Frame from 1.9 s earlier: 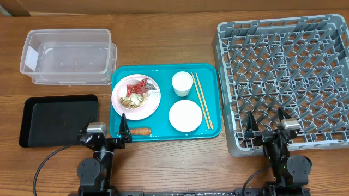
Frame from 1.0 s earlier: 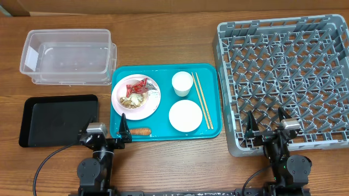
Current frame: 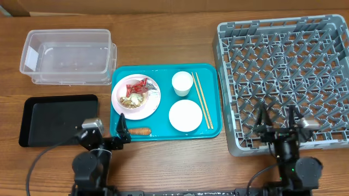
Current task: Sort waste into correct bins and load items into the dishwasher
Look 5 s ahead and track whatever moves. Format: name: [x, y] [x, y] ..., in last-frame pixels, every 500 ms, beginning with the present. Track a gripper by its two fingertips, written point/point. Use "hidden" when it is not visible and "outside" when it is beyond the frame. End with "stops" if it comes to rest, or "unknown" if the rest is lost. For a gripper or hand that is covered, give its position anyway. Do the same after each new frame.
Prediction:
red wrapper: [140, 87] [140, 87] hidden hidden [80, 56] [76, 59] [72, 63] [71, 64] [71, 64] [71, 64] hidden
pink bowl: [133, 94] [133, 94] [133, 94] [133, 94] [133, 94] [133, 94] [133, 94] [133, 94] [133, 95] [128, 95] [113, 97]
rice and food scraps: [133, 100] [133, 100] [133, 100] [133, 100] [133, 100] [133, 100] [133, 100] [133, 100] [134, 100] [128, 100] [112, 101]
robot's left gripper: [94, 118]/[122, 114] [97, 95]/[126, 89] [128, 79]/[152, 86] [139, 82]/[140, 82] [74, 36]/[75, 36] [97, 48]/[113, 45] [153, 87]/[160, 86] [141, 96]/[152, 94] [138, 88]/[149, 85] [145, 95]/[147, 94] [141, 95]/[142, 95]
robot's right gripper: [262, 104]/[290, 105] [261, 81]/[289, 88] [257, 86]/[285, 93] [257, 88]/[285, 96] [257, 89]/[284, 97] [257, 89]/[284, 97] [257, 90]/[284, 97] [256, 93]/[284, 101] stops

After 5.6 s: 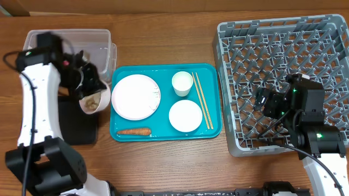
pink bowl: [95, 99] [86, 101] [76, 103] [74, 104] [76, 104] [78, 105] [78, 104] [82, 101] [99, 87] [125, 89] [127, 99]
rice and food scraps: [92, 101] [83, 112] [74, 122] [71, 126] [73, 126] [75, 126] [75, 126] stops
robot's left gripper: [105, 88]/[105, 88] [85, 106]/[85, 106] [73, 103]/[73, 103] [74, 100]/[74, 100] [77, 103]/[77, 103] [78, 104]/[78, 104] [77, 103]/[77, 103] [77, 103]/[77, 103] [101, 79]/[101, 79] [141, 84]/[141, 84] [141, 98]/[141, 98]

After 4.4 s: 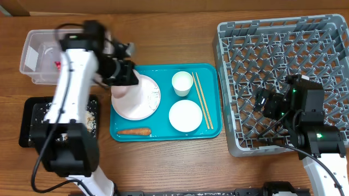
pink bowl: [124, 86] [126, 99] [130, 99] stops
white cup: [182, 83] [182, 83] [182, 83] [182, 83] [182, 83] [183, 62] [214, 69] [218, 69] [218, 69] [225, 68] [283, 76]
robot's left gripper: [137, 82]/[137, 82] [139, 98]/[139, 98] [137, 101]/[155, 99] [129, 66]/[153, 63] [168, 80]/[182, 80] [175, 65]/[175, 65] [208, 70]/[208, 70] [213, 70]/[213, 70] [213, 70]/[213, 70] [204, 74]/[208, 70] [125, 60]/[137, 56]
robot's right gripper: [257, 95]/[285, 102] [257, 96]/[285, 104] [257, 92]/[285, 100] [216, 89]/[240, 88] [222, 93]/[248, 94] [252, 73]/[276, 83] [220, 77]/[229, 73] [217, 81]/[221, 74] [217, 77]/[222, 70] [219, 74]/[225, 71] [283, 69]/[298, 78]

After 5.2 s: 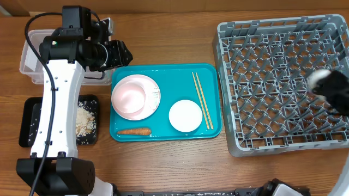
white cup: [320, 82] [328, 110] [325, 119] [327, 118] [327, 118] [327, 118] [327, 118] [327, 118] [327, 118] hidden hidden
white bowl: [185, 115] [185, 115] [185, 115] [185, 115] [185, 115] [185, 115] [186, 115] [216, 52] hidden hidden [341, 40]
robot's left gripper: [119, 60]/[132, 57] [117, 62]/[130, 58] [117, 63]/[130, 60] [136, 69]/[153, 67] [140, 89]/[156, 88] [97, 88]/[114, 81] [97, 88]/[114, 80] stops
robot's right gripper: [318, 84]/[334, 97] [330, 107]/[343, 122] [323, 108]/[343, 129] [315, 69]/[334, 87] [218, 84]/[240, 80] [191, 110]/[205, 106] [199, 115]/[200, 115] [226, 61]/[226, 61] outside outside outside

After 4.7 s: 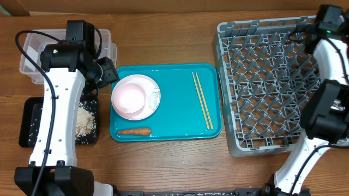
white bowl: hidden [341, 40] [315, 51] [313, 52] [312, 52] stops
wooden chopstick: [201, 101] [201, 101] [201, 101] [201, 101] [201, 101] [201, 101] [201, 101] [200, 101] [196, 101] [206, 84] [218, 74]
robot's right gripper: outside [343, 58]/[343, 58] [303, 65]/[315, 67] [223, 64]/[242, 64] [188, 111]/[203, 107] [193, 113]/[208, 109] [192, 112]/[207, 109] [190, 112]/[205, 108] [196, 112]/[200, 111] [198, 115]/[198, 115] [231, 86]/[231, 86]

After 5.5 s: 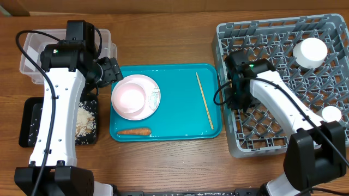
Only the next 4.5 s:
wooden chopstick: [204, 101] [204, 101] [204, 101] [203, 101] [203, 104] [226, 73] [232, 88] [233, 94] stops
robot's left gripper: [95, 87]/[118, 77] [95, 87]/[118, 77] [95, 87]/[118, 76] [95, 87]/[118, 76] [95, 87]/[118, 76] [94, 86]/[118, 76] [94, 86]/[119, 76] [94, 87]/[119, 76] [92, 88]/[116, 79] [70, 97]/[92, 82]
robot's right gripper: [235, 106]/[241, 105] [218, 68]/[233, 65] [198, 103]/[211, 100] [201, 107]/[208, 105] [204, 109]/[205, 109] [228, 73]/[228, 73] [234, 98]/[237, 97] [210, 60]/[223, 58] [161, 80]/[173, 76] [140, 101]/[149, 96]

